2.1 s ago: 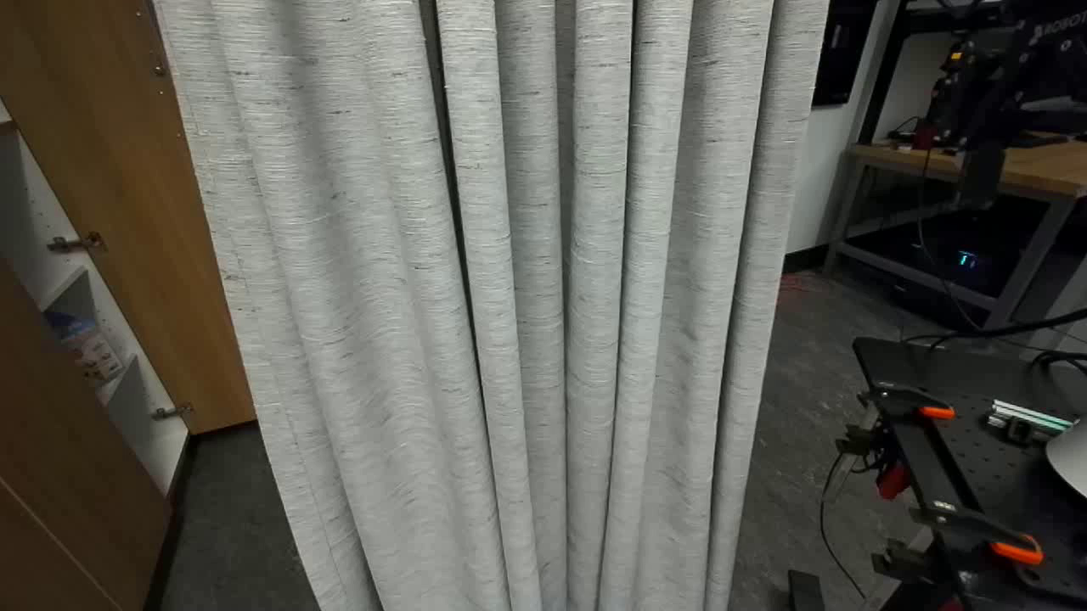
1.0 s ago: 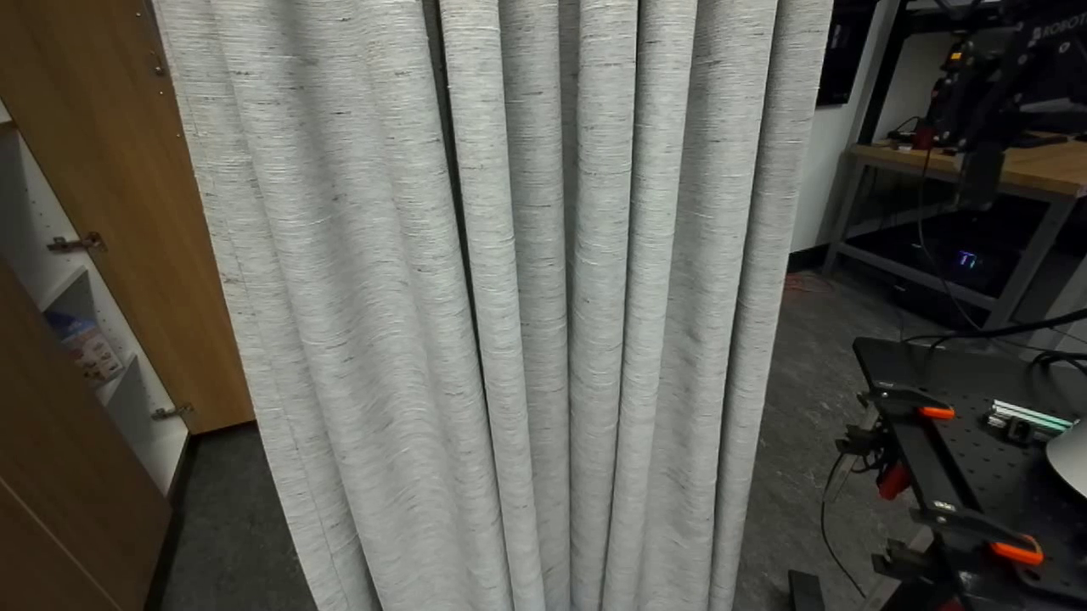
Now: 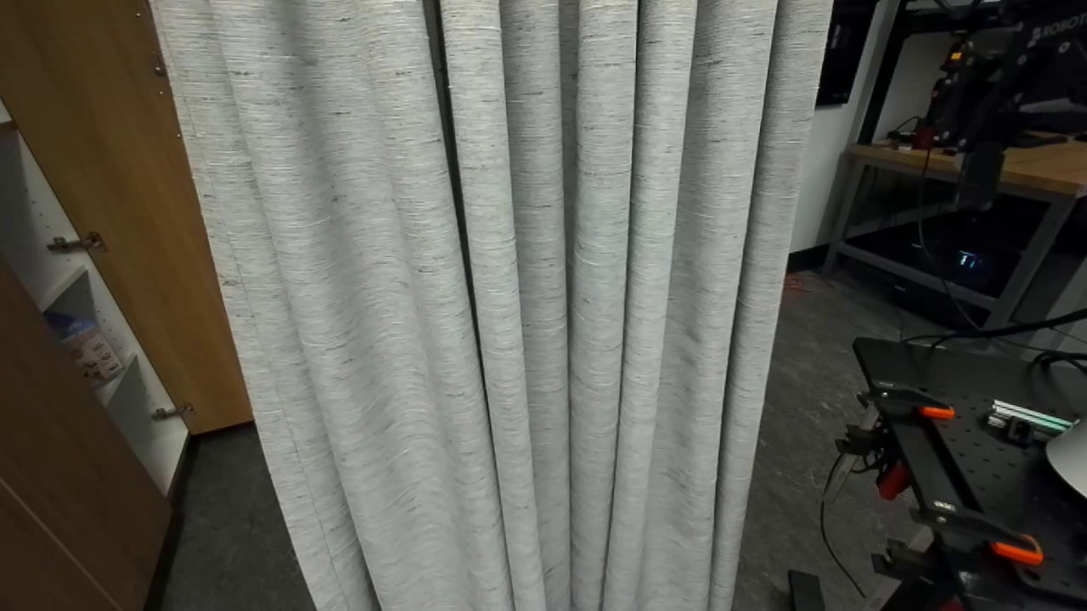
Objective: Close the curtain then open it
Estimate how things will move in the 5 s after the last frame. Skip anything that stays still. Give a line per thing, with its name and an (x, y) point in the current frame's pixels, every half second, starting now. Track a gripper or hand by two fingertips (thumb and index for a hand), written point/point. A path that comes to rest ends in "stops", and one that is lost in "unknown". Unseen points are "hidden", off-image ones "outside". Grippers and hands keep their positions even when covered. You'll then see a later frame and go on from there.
black robot gripper: (973, 207)/(1085, 221) (973, 207)/(1085, 221) (972, 207)/(1085, 221) (972, 207)/(1085, 221) (937, 166)/(1042, 186) (881, 100)/(938, 130) (809, 71)/(836, 110) (767, 76)/(781, 118) (745, 60)/(755, 102) (730, 25)/(736, 65) (711, 2)/(706, 33)

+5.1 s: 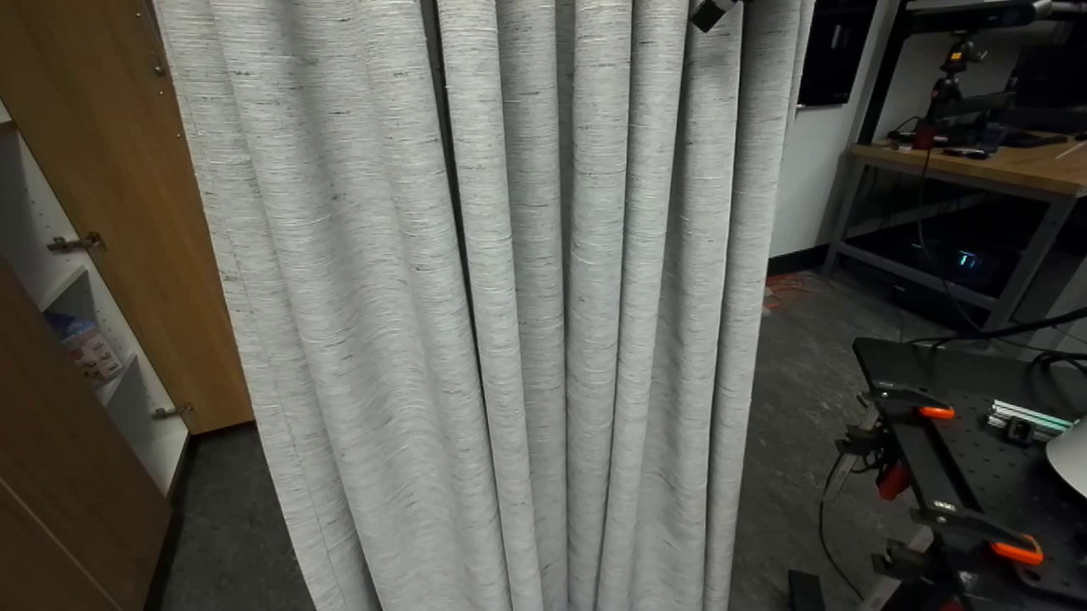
light grey curtain: (493, 282) (495, 282) (499, 282) (515, 280) (522, 279) (527, 278) (531, 276) (543, 274) (553, 273) (546, 271) (542, 270)

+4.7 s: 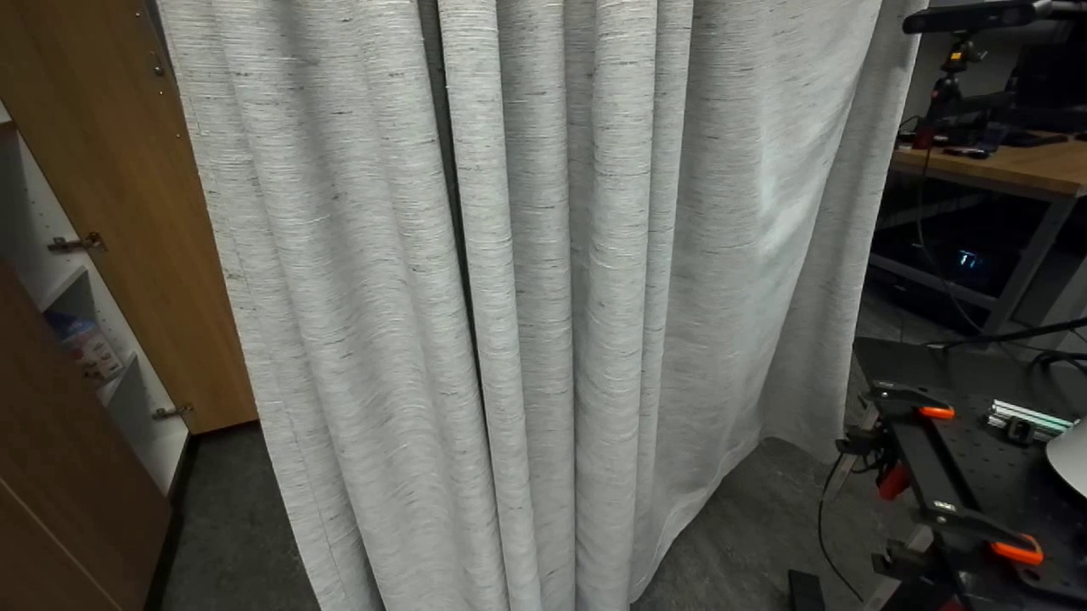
light grey curtain: (540, 270) (543, 270) (557, 271) (561, 272) (556, 272) (554, 271) (554, 269) (554, 268) (553, 267) (556, 266) (563, 267)

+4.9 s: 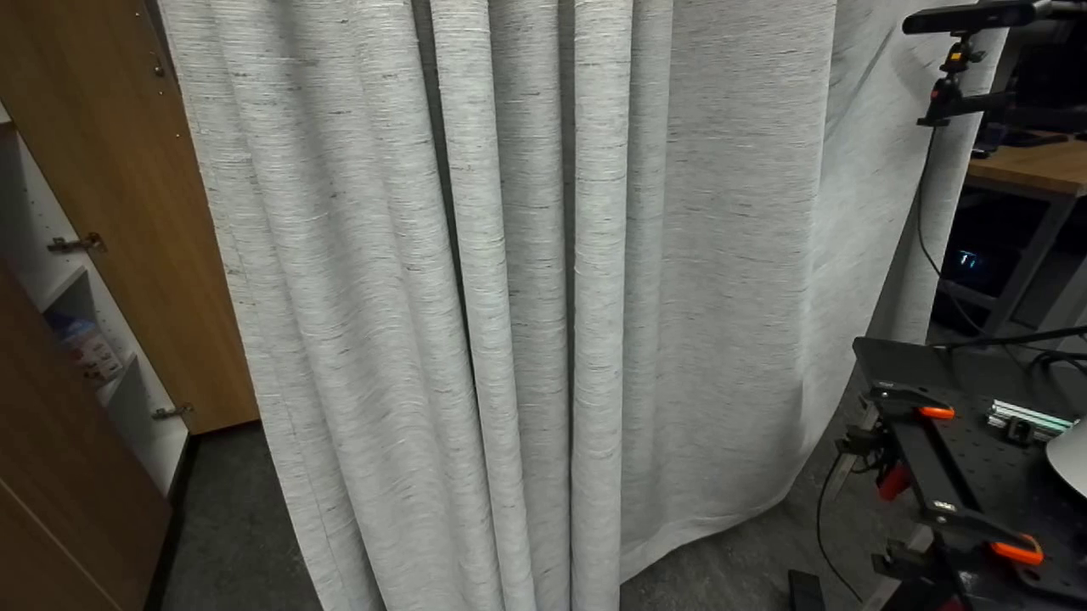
light grey curtain: (562, 266) (567, 268) (569, 267) (573, 266) (578, 265) (583, 265) (584, 265) (568, 266) (546, 268) (523, 270) (513, 272)

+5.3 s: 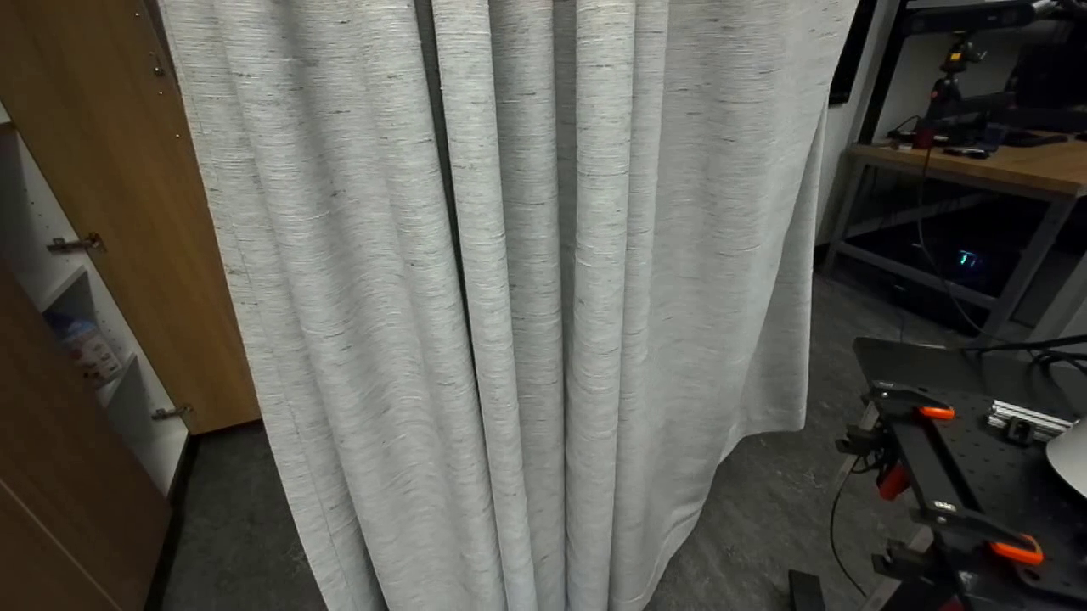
light grey curtain: (508, 273) (493, 276) (478, 282) (460, 285) (429, 287) (393, 289) (381, 291) (371, 295) (362, 297) stops
white VR controller: hidden hidden hidden (1053, 166) (1046, 179) (1039, 200) (1044, 213) (1048, 217) hidden hidden hidden
human hand: outside outside (1085, 143)/(1070, 134) (1073, 160)/(1047, 147) (1053, 185)/(1020, 166) (1044, 206)/(1010, 184) (1051, 223)/(1012, 197) (1053, 231)/(1014, 202) (1064, 237)/(1033, 208) (1078, 245)/(1064, 220) (1085, 249)/(1082, 227)

